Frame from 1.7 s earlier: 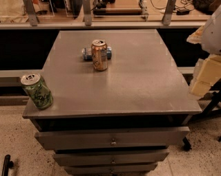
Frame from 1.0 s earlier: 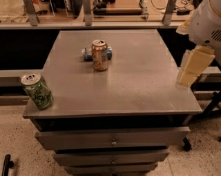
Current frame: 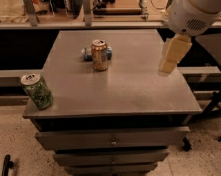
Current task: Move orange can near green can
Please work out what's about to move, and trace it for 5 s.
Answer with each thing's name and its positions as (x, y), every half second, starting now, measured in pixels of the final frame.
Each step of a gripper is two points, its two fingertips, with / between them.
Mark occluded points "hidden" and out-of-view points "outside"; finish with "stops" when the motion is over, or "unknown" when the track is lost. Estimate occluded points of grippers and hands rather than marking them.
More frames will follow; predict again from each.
robot gripper: (163, 74)/(162, 18) (142, 68)/(143, 16) (120, 64)/(124, 14) (104, 61)/(111, 12) (103, 61)/(110, 13) (101, 61)/(111, 16) (94, 61)/(113, 23) (89, 57)/(112, 25) (86, 57)/(111, 28) (86, 59)/(113, 34) (88, 57)/(111, 37)

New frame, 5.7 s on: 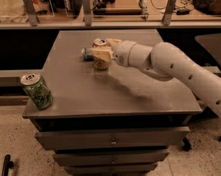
orange can: (101, 54) (94, 53) (87, 52) (82, 52) (81, 53) (75, 63) (68, 68) (60, 71) (56, 74) (57, 77) (57, 80)
robot gripper: (92, 51)/(105, 41) (85, 51)/(97, 37) (79, 50)/(88, 34) (74, 52)/(82, 33) (73, 53)/(82, 34) (67, 62)/(73, 45) (60, 67)/(65, 50) (53, 71)/(57, 53) (49, 74)/(52, 56) (50, 77)/(53, 59) (51, 81)/(53, 62)

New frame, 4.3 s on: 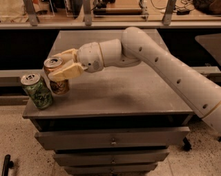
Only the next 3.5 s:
orange can: (57, 76) (57, 79) (58, 82) (60, 84) stops
robot gripper: (50, 76)/(53, 58) (51, 80)/(53, 61) (52, 83)/(54, 64) (54, 86)/(55, 66) (54, 86)/(55, 66) (56, 87)/(56, 62) (70, 88)/(65, 51) (80, 86)/(71, 43)

